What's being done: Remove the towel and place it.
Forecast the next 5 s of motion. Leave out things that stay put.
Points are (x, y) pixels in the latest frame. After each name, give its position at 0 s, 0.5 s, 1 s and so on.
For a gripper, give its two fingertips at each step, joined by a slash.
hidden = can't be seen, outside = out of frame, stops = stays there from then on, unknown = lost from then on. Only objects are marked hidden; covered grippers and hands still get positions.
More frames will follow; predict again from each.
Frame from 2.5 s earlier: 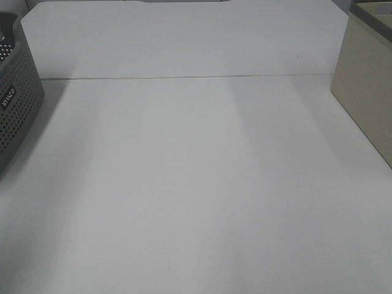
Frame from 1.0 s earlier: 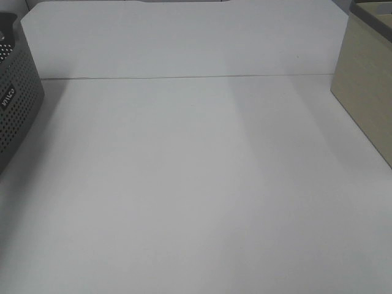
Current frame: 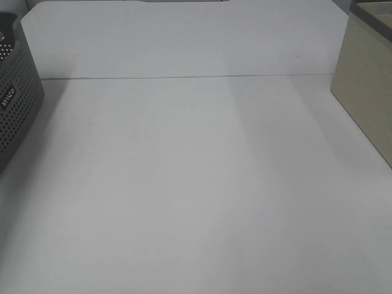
blue towel: hidden hidden hidden hidden (11, 50) (53, 42) (79, 48) (90, 52) (96, 53) stops
right gripper: outside outside outside outside outside outside (339, 87)/(344, 80) (296, 81)/(302, 74) (230, 84)/(239, 78) (160, 108)/(183, 88) (153, 103)/(164, 92)

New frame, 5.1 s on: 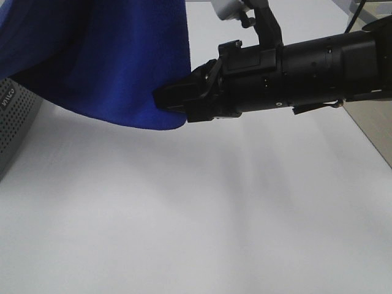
blue towel: (99, 54) (150, 65) (202, 75) (233, 85) (223, 93) (217, 92) (213, 87) (195, 105) (191, 119) (219, 74) (198, 37)

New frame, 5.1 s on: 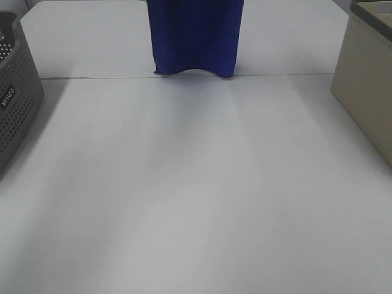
blue towel: (195, 32) (198, 38) (198, 49) (196, 49) (197, 56) (198, 62) (201, 69) (205, 74) (210, 80) (209, 103) (204, 122)

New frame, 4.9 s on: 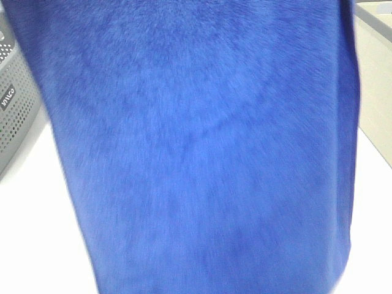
blue towel: (205, 132) (193, 57) (192, 30) (193, 45) (193, 64) (198, 101) (201, 143) (201, 184) (201, 206) (204, 207) (206, 209)
left gripper: outside outside outside outside (76, 28)/(83, 22) (65, 95)/(73, 88) (47, 172)/(58, 162) (24, 254)/(37, 245) (20, 293)/(32, 293) (32, 293)/(43, 293) (44, 293)/(53, 293)
right gripper: outside outside outside outside (299, 27)/(306, 32) (317, 94)/(325, 99) (336, 175)/(347, 183) (355, 246)/(368, 257) (361, 282)/(375, 293) (357, 287)/(369, 293) (352, 292)/(364, 293)

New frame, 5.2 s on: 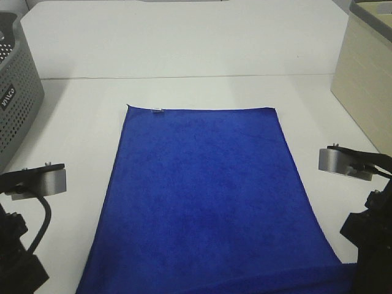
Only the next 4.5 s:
left gripper: (49, 293)/(58, 293) (48, 241)/(63, 241) (46, 189)/(69, 188) (47, 137)/(76, 135) (80, 100)/(103, 96) (111, 110)/(130, 106) (119, 118)/(138, 113) (121, 118)/(139, 113) (131, 117)/(144, 114) (146, 117)/(151, 115)
right gripper: (350, 293)/(361, 293) (331, 232)/(350, 233) (312, 170)/(338, 172) (293, 111)/(326, 115) (278, 92)/(303, 97) (267, 108)/(289, 113) (264, 115)/(284, 119) (264, 115)/(283, 119) (264, 116)/(278, 119) (265, 116)/(271, 118)

